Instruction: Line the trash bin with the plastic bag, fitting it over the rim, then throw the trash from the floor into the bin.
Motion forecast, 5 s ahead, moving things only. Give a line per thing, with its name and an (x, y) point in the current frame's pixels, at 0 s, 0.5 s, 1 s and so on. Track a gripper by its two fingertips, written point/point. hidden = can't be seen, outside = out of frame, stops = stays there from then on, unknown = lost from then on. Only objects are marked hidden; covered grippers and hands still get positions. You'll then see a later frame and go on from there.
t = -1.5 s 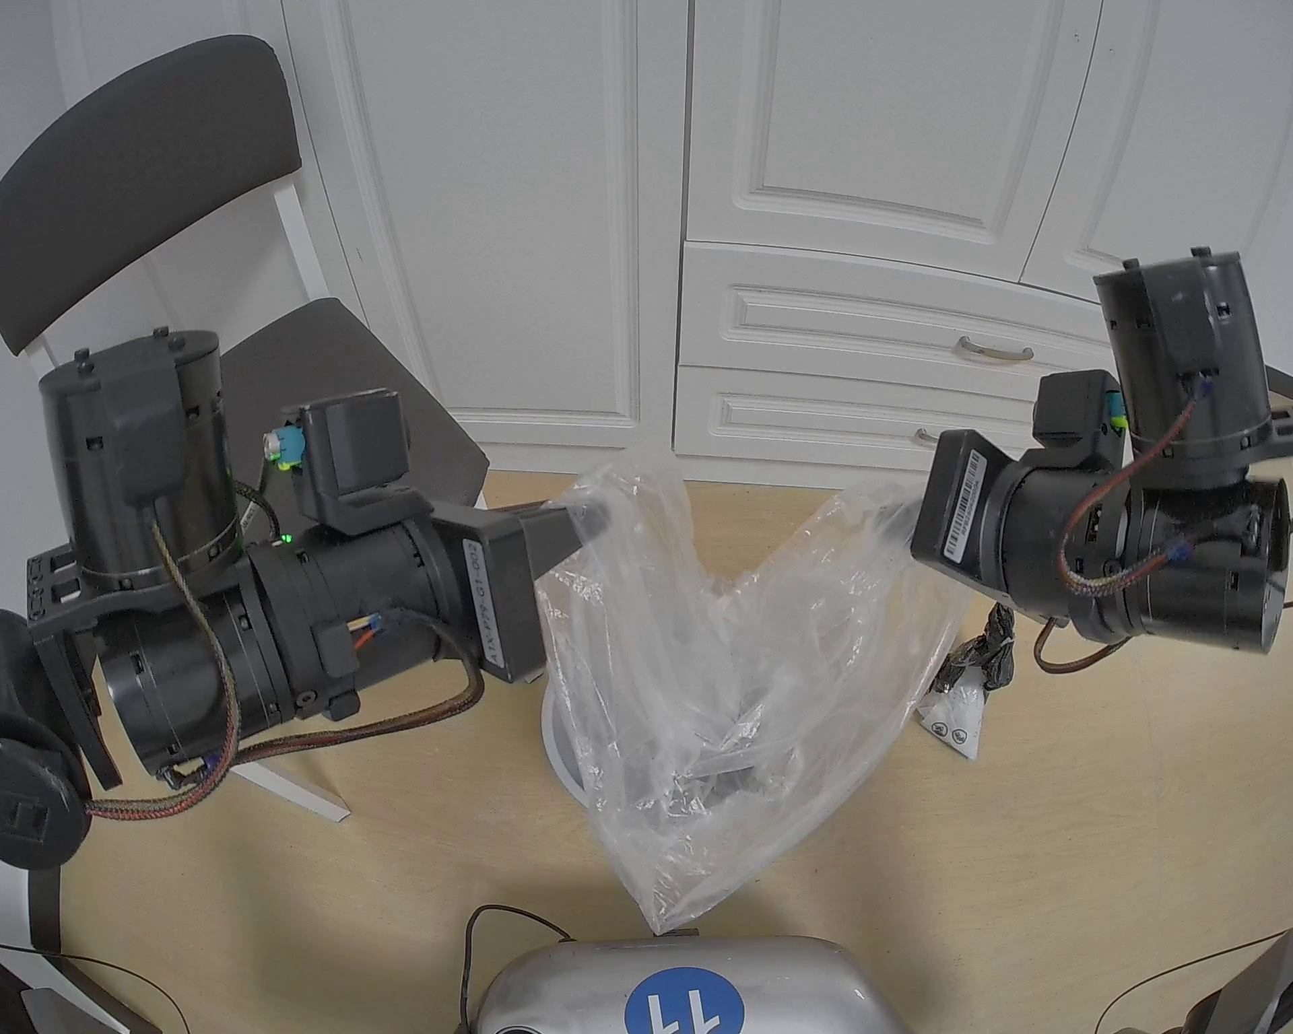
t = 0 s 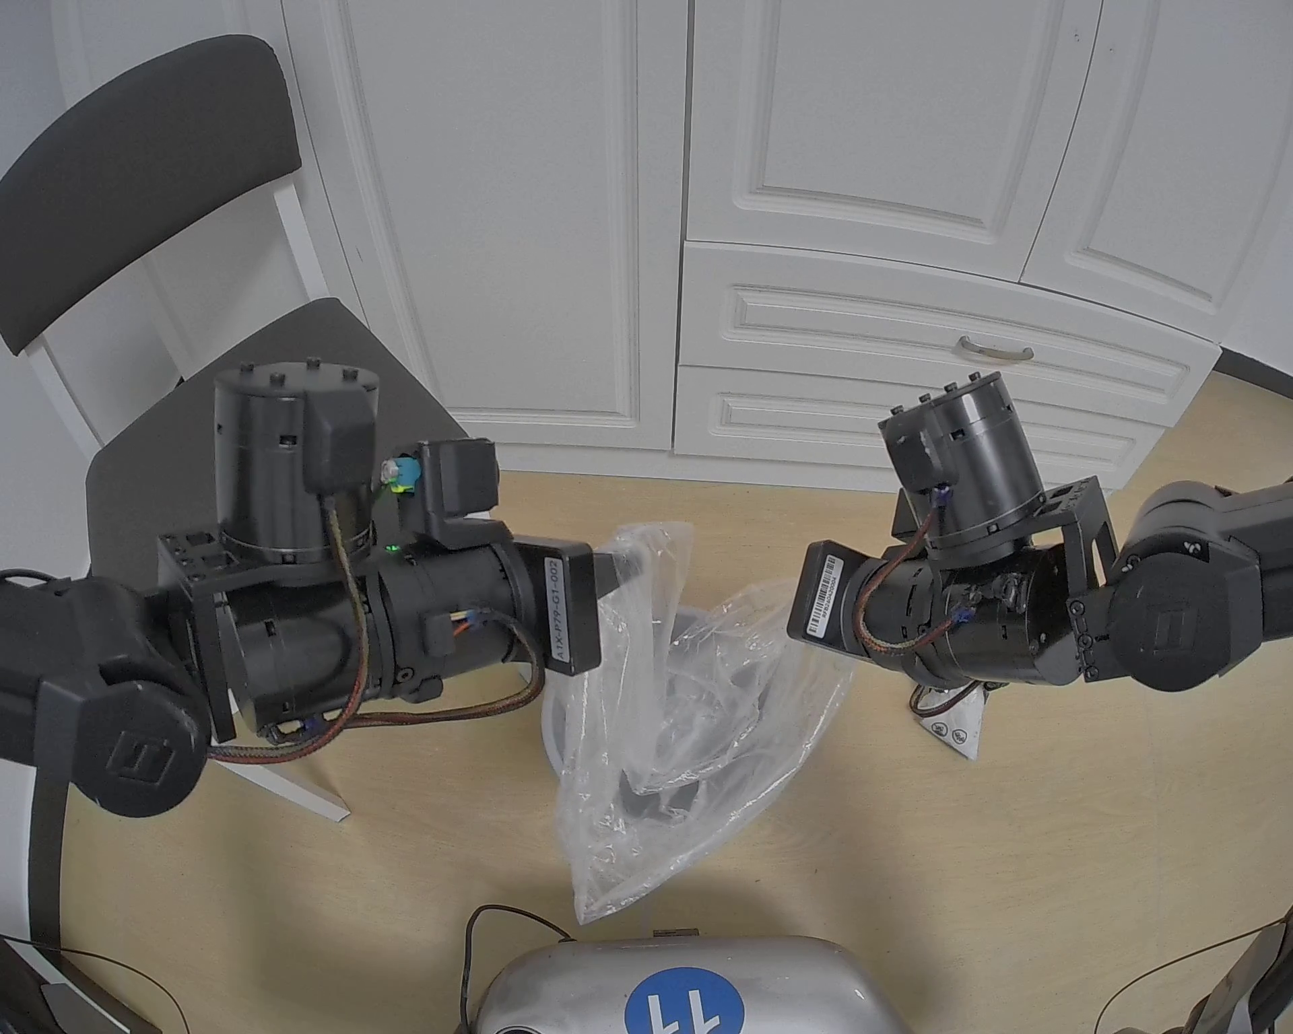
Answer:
clear plastic bag: (683, 719) (685, 736) (686, 754) (672, 745) (654, 730) (653, 742) (655, 750) (659, 750) (666, 764) (669, 775) (674, 779)
robot's left gripper: (631, 560)/(638, 561) (650, 626)/(657, 628) (640, 649)/(646, 651) (617, 640)/(623, 641) (596, 614)/(602, 615) (620, 662)/(625, 663) (610, 658)/(616, 659) (593, 663)/(598, 664) (517, 680)/(522, 683) (466, 704)/(471, 708) (446, 730)/(451, 734)
robot's right gripper: (803, 615)/(809, 617) (789, 654)/(795, 655) (769, 660)/(774, 662) (738, 642)/(743, 645) (722, 614)/(726, 617) (727, 639)/(731, 642) (734, 643)/(738, 646) (781, 652)/(786, 654) (845, 683)/(850, 683) (886, 723)/(891, 721) (922, 744)/(927, 741)

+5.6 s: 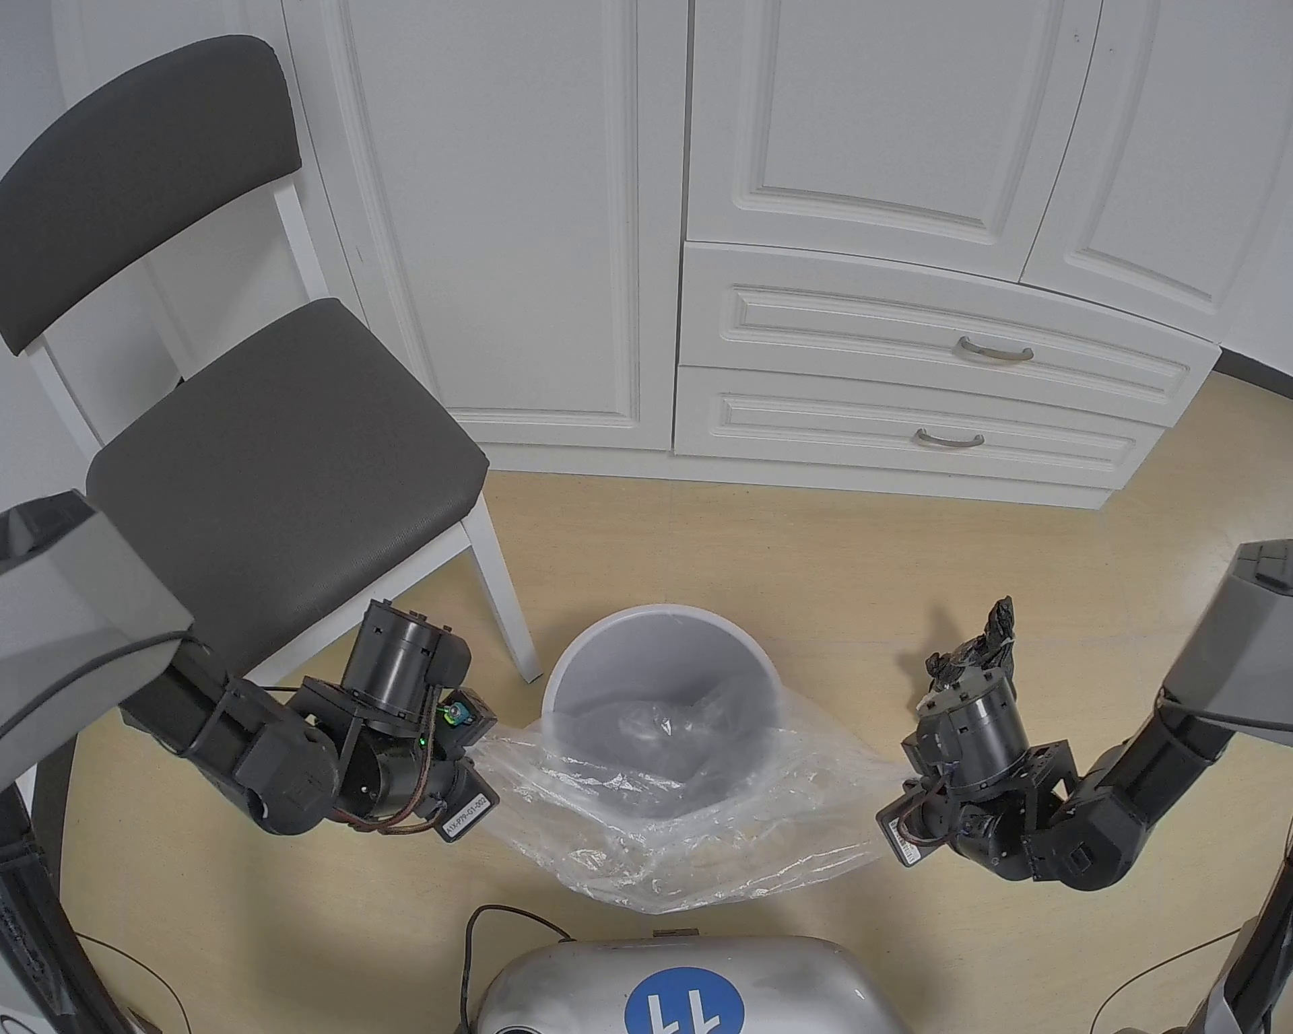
robot's left gripper: (464, 758)/(469, 762) (489, 730)/(494, 733) (469, 745)/(474, 749) (456, 728)/(460, 732) (489, 729)/(493, 733) (484, 727)/(488, 731) (479, 710)/(483, 714) stops
robot's right gripper: (911, 783)/(915, 780) (871, 772)/(876, 769) (882, 785)/(887, 783) (891, 765)/(895, 763) (879, 778)/(883, 776) (850, 779)/(919, 744) (833, 749)/(923, 692) (807, 716)/(903, 680) (716, 690)/(822, 640) (622, 795)/(714, 727) (603, 815)/(689, 751)

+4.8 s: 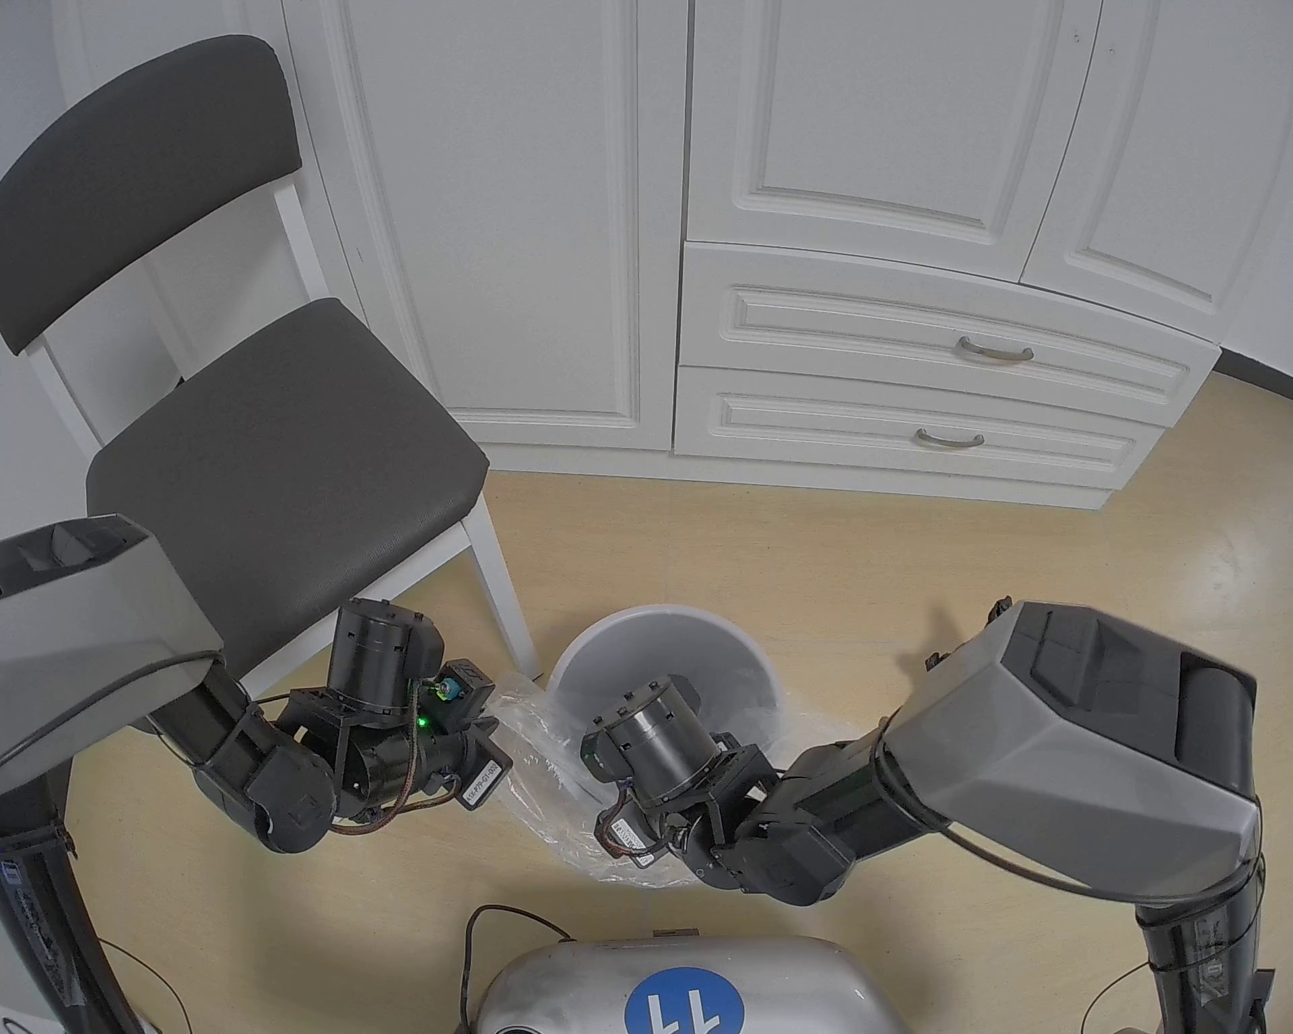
clear plastic bag: (671, 778) (667, 773) (660, 767) (659, 764) (655, 757) (653, 740) (651, 720) stops
robot's left gripper: (489, 717)/(493, 721) (484, 713)/(488, 717) (441, 681)/(521, 754) (441, 684)/(520, 757) (440, 684)/(519, 757) (437, 676)/(518, 750) (439, 675)/(521, 751) (439, 674)/(522, 751) (437, 669)/(520, 747) (439, 668)/(524, 748) (448, 666)/(534, 749)
robot's right gripper: (609, 813)/(696, 748) (607, 804)/(691, 744) (606, 799)/(690, 739) (599, 781)/(687, 721) (640, 758)/(665, 741) (648, 680)/(652, 678) (632, 584)/(637, 583) (616, 554)/(621, 553) (569, 562)/(669, 536) (637, 619)/(743, 568) (676, 672)/(801, 671)

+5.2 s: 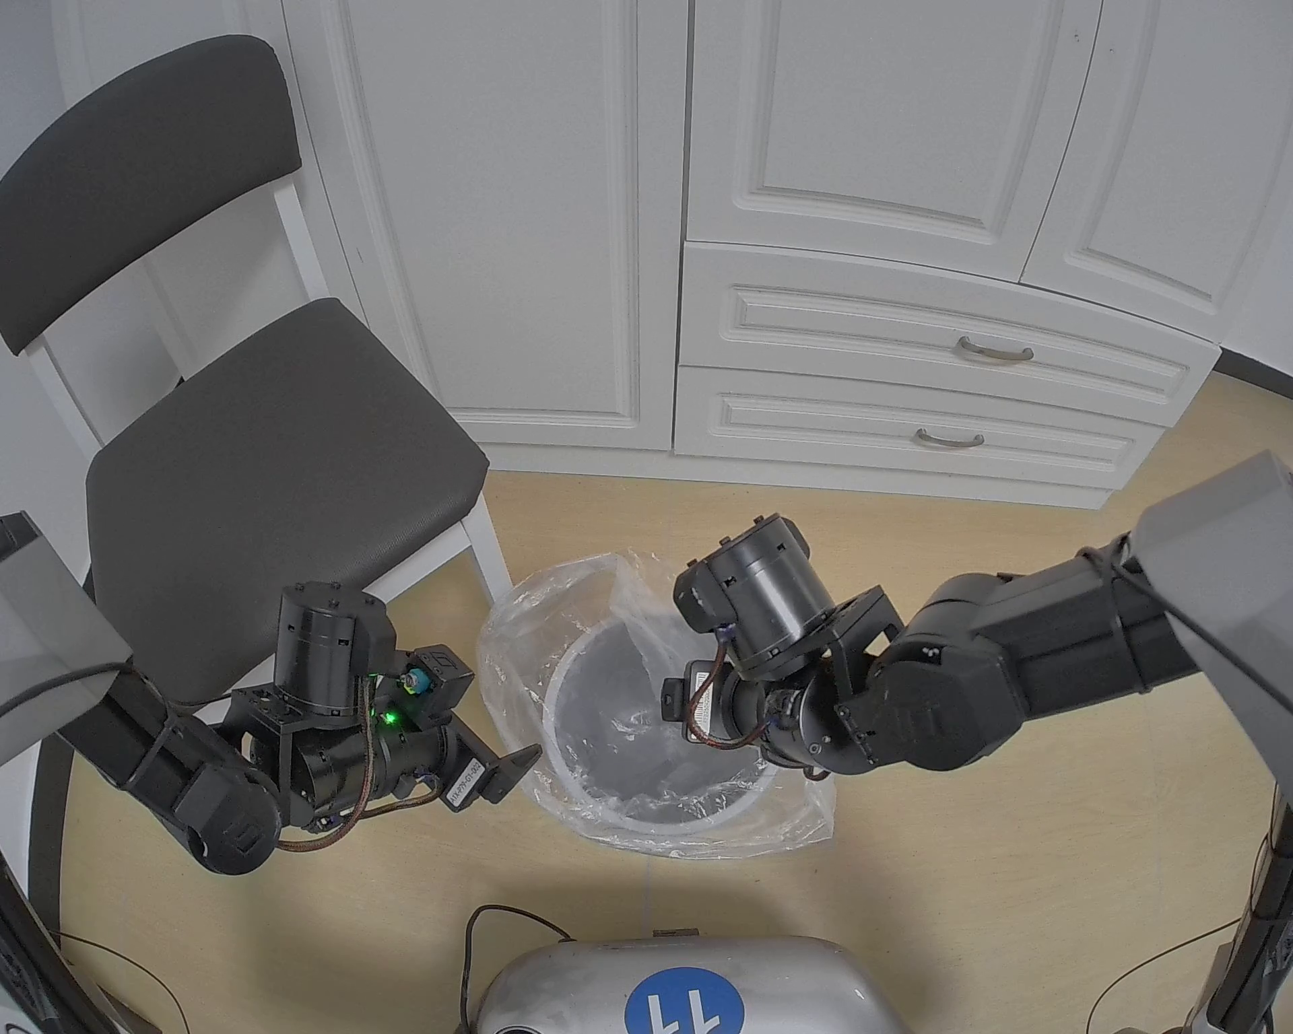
clear plastic bag: (653, 711) (653, 711) (653, 711) (655, 711) (659, 706) (664, 702) (669, 698) stops
robot's left gripper: (450, 665)/(535, 748) (450, 661)/(535, 745) (452, 663)/(537, 746) (457, 656)/(543, 738) (452, 658)/(538, 738) (453, 659)/(538, 739) (453, 659)/(539, 738) (451, 654)/(537, 732) (466, 616)/(556, 685) (450, 606)/(542, 660) (470, 635)/(574, 654)
robot's right gripper: (672, 695)/(793, 699) (697, 648)/(801, 670) (679, 665)/(778, 690) (718, 639)/(806, 667) (770, 570)/(853, 601) (764, 567)/(850, 598) (786, 593)/(868, 621) (789, 577)/(860, 620) (744, 587)/(834, 618) (770, 596)/(867, 608) (776, 617)/(868, 627)

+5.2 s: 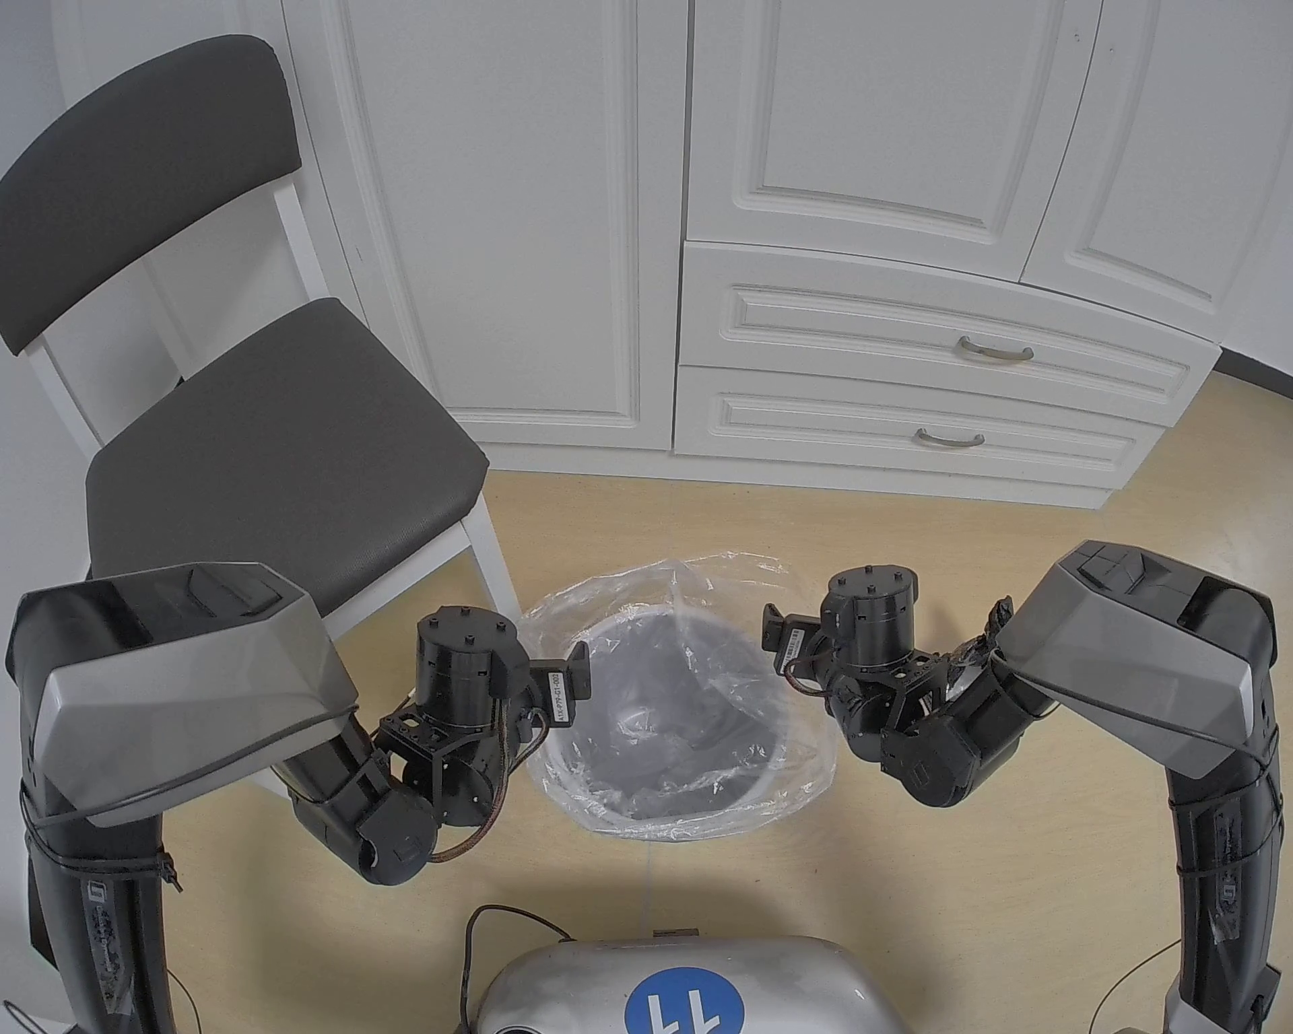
clear plastic bag: (675, 699) (675, 699) (675, 699) (672, 710) (671, 725) (673, 723) (669, 723) (667, 725) (669, 731) (674, 740) (661, 733)
robot's left gripper: (476, 651)/(580, 647) (461, 657)/(555, 633) (459, 658)/(542, 624) (452, 685)/(534, 655) (435, 709)/(521, 686) (425, 686)/(521, 668) (449, 727)/(554, 731) (468, 779)/(572, 795) (465, 811)/(566, 837) (461, 813)/(557, 830) (450, 802)/(544, 815)
robot's right gripper: (773, 607)/(864, 622) (776, 585)/(860, 607) (787, 584)/(863, 612) (783, 608)/(858, 633) (795, 619)/(871, 640) (804, 595)/(891, 607) (735, 672)/(834, 662) (732, 761)/(827, 733) (735, 793)/(827, 756) (745, 796)/(833, 762) (731, 755)/(821, 731)

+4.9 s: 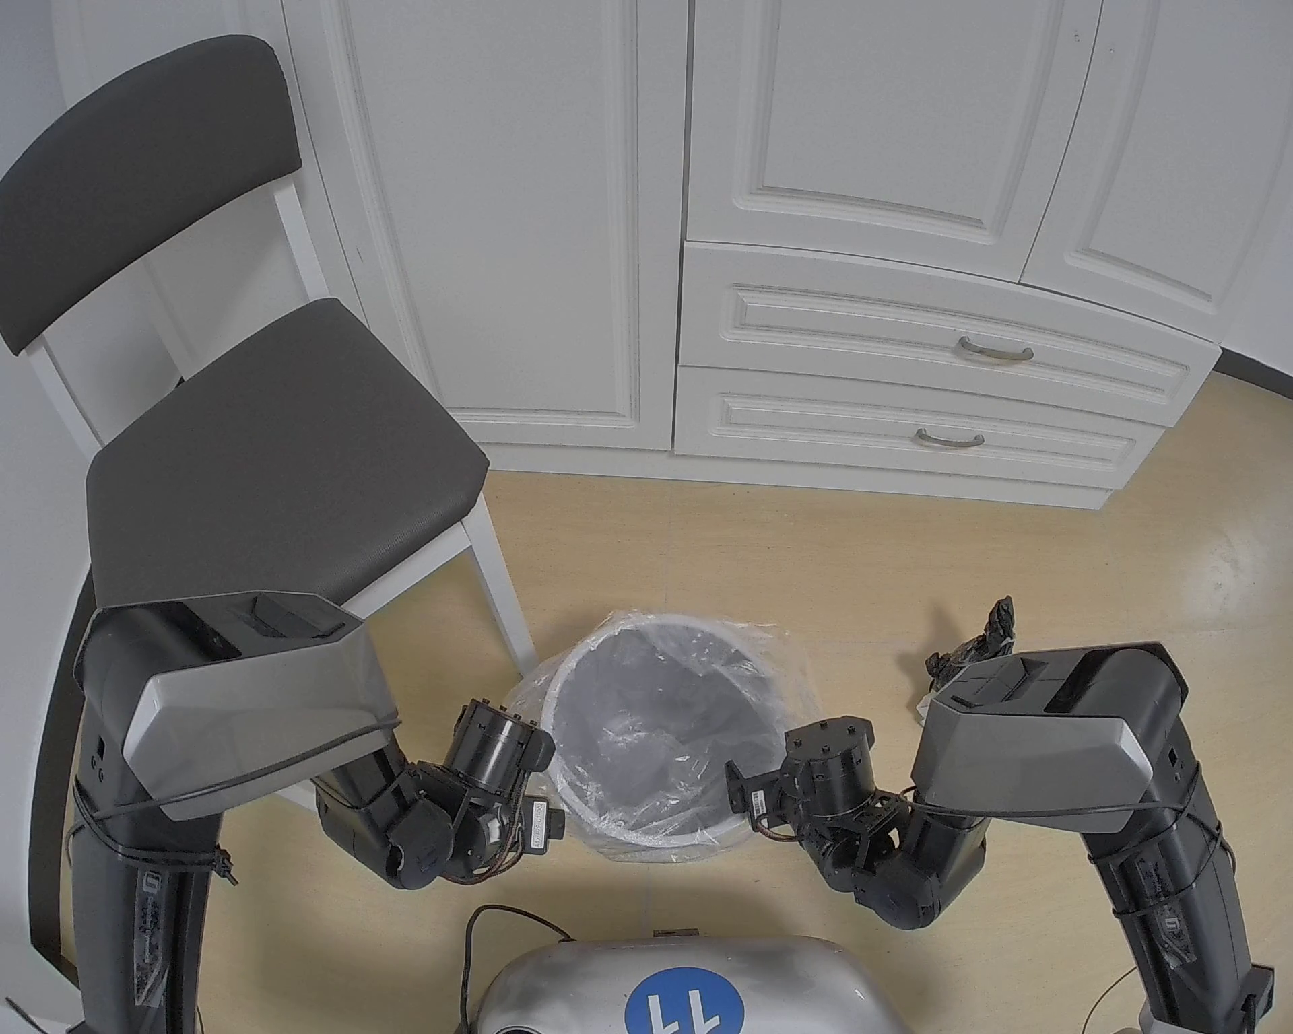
robot's left gripper: (458, 802)/(552, 813) (416, 773)/(511, 795) (429, 741)/(521, 747) (448, 754)/(535, 751) (451, 764)/(536, 761) (449, 765)/(535, 763) (450, 766)/(535, 764) (448, 767)/(534, 765) (434, 759)/(522, 762) (427, 750)/(517, 753) (427, 742)/(519, 749)
robot's right gripper: (734, 764)/(824, 738) (715, 730)/(807, 712) (713, 728)/(806, 711) (727, 705)/(821, 690) (753, 649)/(846, 642) (777, 645)/(864, 642) (774, 666)/(859, 662) (772, 690)/(855, 686) (783, 656)/(870, 653) (764, 677)/(847, 675) (760, 662)/(843, 665)

